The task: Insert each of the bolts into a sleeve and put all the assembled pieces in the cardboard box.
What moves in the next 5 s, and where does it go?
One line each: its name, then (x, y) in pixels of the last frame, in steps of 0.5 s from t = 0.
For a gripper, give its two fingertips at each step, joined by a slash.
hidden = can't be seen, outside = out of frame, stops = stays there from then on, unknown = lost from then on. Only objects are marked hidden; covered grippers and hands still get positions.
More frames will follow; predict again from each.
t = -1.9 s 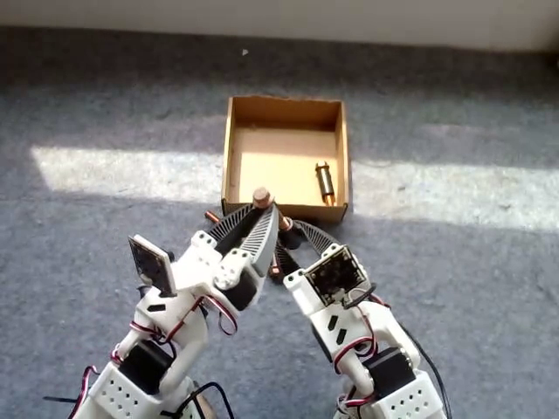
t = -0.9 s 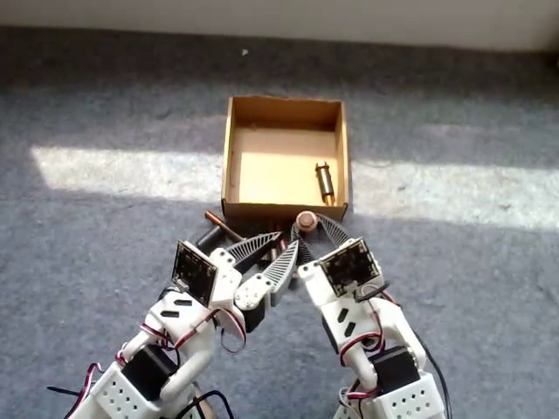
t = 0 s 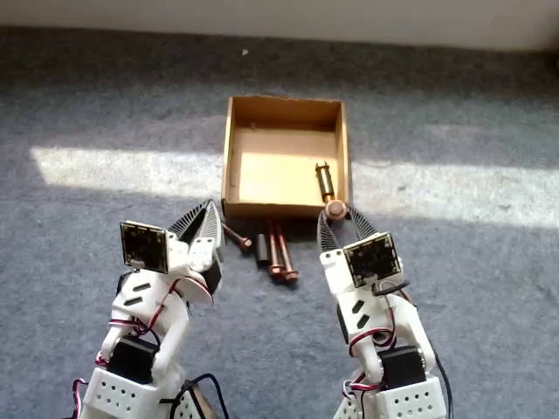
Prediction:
copper bolt: (337, 222) (342, 223) (337, 203) (330, 176) (325, 155) hidden (287, 186) hidden (287, 186) stops
black sleeve: (337, 221) (342, 222) (337, 201) (330, 175) (324, 154) hidden (286, 185) hidden (286, 185) stops
left gripper: (209, 200)/(213, 201) (180, 221)/(185, 221) (175, 225)/(179, 225) (175, 225)/(179, 225) (175, 225)/(179, 225) (175, 225)/(179, 225) (175, 225)/(179, 225) (165, 225)/(169, 225) stops
right gripper: (322, 212)/(348, 206) (327, 214)/(353, 207) (324, 195)/(348, 189) (319, 172)/(342, 167) (311, 156)/(333, 151) (295, 170)/(317, 162) (286, 179)/(311, 172) (267, 211)/(294, 200) (256, 236)/(282, 221) (249, 247)/(275, 232) (248, 249)/(275, 236)

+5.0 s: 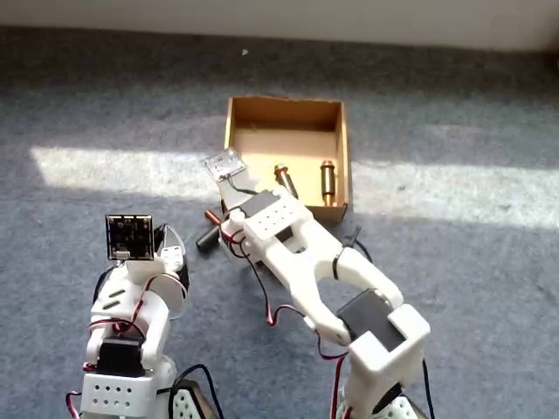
black sleeve: hidden hidden hidden (329, 245) (340, 245) (352, 243) (357, 243) stops
left gripper: (162, 225)/(167, 224) (162, 225)/(167, 224) (162, 225)/(167, 224) (162, 225)/(167, 224) (162, 225)/(167, 224) (161, 227)/(166, 226) (149, 229)/(158, 233) (135, 226)/(149, 237) (147, 218)/(160, 236) (172, 218)/(177, 241) (196, 216)/(198, 239)
right gripper: (248, 249)/(275, 236) (258, 251)/(276, 242) (290, 240)/(310, 231) (313, 243)/(334, 236) (329, 245)/(352, 240) (340, 242)/(364, 238) (344, 241)/(368, 238) stops

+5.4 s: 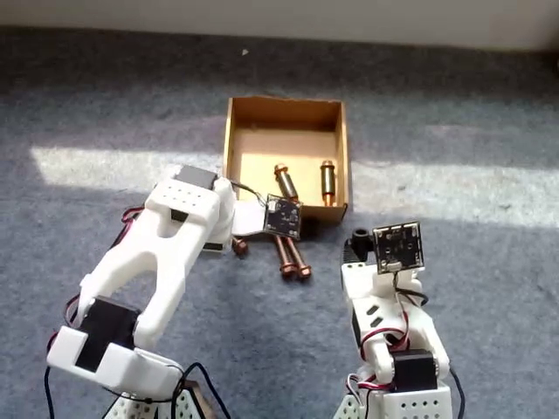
copper bolt: (226, 231) (230, 228) (233, 225) hidden hidden hidden hidden hidden (232, 169) (228, 170) (222, 185)
black sleeve: (361, 242) (359, 240) (359, 239) (359, 239) (359, 239) (359, 239) (358, 241) (357, 243) (355, 245) (350, 246) (327, 250)
left gripper: (215, 214)/(214, 238) (224, 213)/(221, 236) (231, 208)/(227, 232) (237, 208)/(232, 229) (238, 210)/(235, 224) (240, 200)/(239, 209) (236, 180)/(242, 189) (226, 167)/(239, 172) (218, 153)/(234, 152) (209, 154)/(228, 148) (206, 170)/(225, 163)
right gripper: (348, 240)/(372, 237) (346, 238)/(371, 236) (346, 237)/(370, 235) (346, 237)/(370, 235) (346, 237)/(370, 235) (346, 237)/(370, 235) (345, 239)/(370, 236) (344, 242)/(368, 238) (342, 243)/(366, 239) (336, 244)/(361, 240) (314, 251)/(337, 244)

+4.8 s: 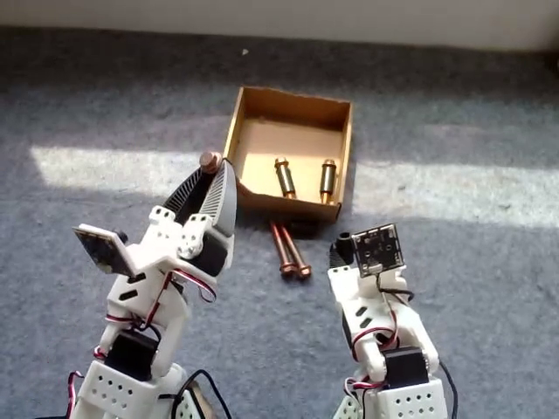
copper bolt: (224, 182) (229, 189) (250, 195) (272, 210) (274, 214) (269, 216) (267, 212) (266, 205) stops
black sleeve: (346, 246) (310, 249) (291, 239) (291, 239) (294, 239) (299, 230) (299, 230) (300, 230) (298, 230) stops
left gripper: (206, 167)/(225, 159) (212, 175)/(231, 169) (229, 184)/(248, 179) (252, 198)/(272, 196) (256, 202)/(274, 199) (251, 202)/(270, 200) (247, 199)/(266, 197) (244, 193)/(262, 188) (242, 191)/(261, 186) (243, 192)/(262, 187) (246, 194)/(265, 189)
right gripper: (333, 245)/(356, 240) (297, 250)/(319, 240) (277, 239)/(297, 226) (277, 239)/(297, 226) (280, 238)/(299, 224) (285, 232)/(304, 216) (285, 232)/(304, 216) (285, 231)/(305, 216) (283, 231)/(303, 216) stops

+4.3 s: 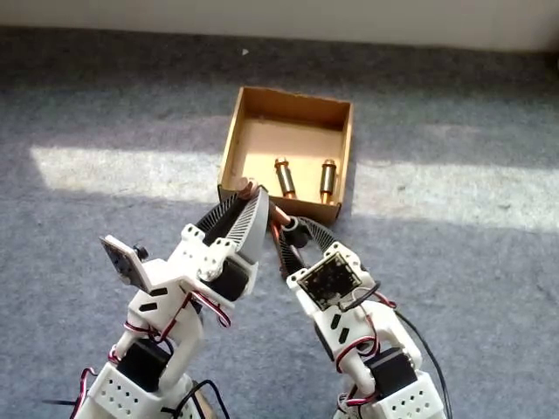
copper bolt: (266, 203) (267, 205) (269, 207) (270, 209) (270, 209) (267, 207) (276, 220) (285, 228) (301, 227) (332, 217) (353, 211)
black sleeve: (295, 231) (295, 232) (295, 232) (295, 232) (291, 244) (286, 225) (285, 227) (286, 227) (300, 226) (331, 215) (352, 209)
left gripper: (242, 191)/(261, 186) (245, 193)/(264, 188) (248, 195)/(267, 191) (250, 196)/(269, 193) (250, 196)/(269, 193) (248, 195)/(267, 191) (259, 206)/(278, 206) (268, 213)/(292, 220) (272, 215)/(300, 227) (271, 215)/(282, 220) (217, 202)/(221, 204)
right gripper: (279, 230)/(300, 217) (279, 231)/(299, 217) (279, 231)/(299, 217) (279, 231)/(299, 217) (276, 244)/(295, 230) (272, 226)/(290, 211) (272, 226)/(289, 212) (273, 225)/(292, 211) (285, 222)/(305, 207) (315, 212)/(339, 200) (337, 204)/(362, 197)

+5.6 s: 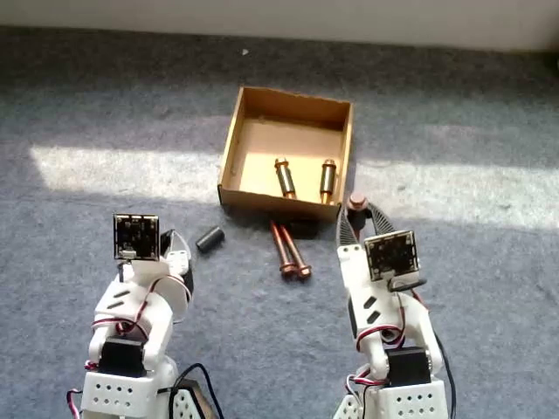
copper bolt: (357, 216) (359, 223) (348, 166) hidden hidden hidden hidden (314, 167) (314, 159) stops
black sleeve: (357, 215) (359, 220) (348, 163) hidden hidden hidden hidden (314, 164) (314, 156) stops
right gripper: (343, 209)/(369, 203) (345, 216)/(370, 209) (334, 164)/(358, 159) (322, 166)/(347, 160) (311, 167)/(335, 161) (301, 168)/(328, 161) (299, 210)/(323, 192) (294, 225)/(312, 202) (296, 232)/(310, 206) (300, 236)/(311, 212) (300, 237)/(309, 217)

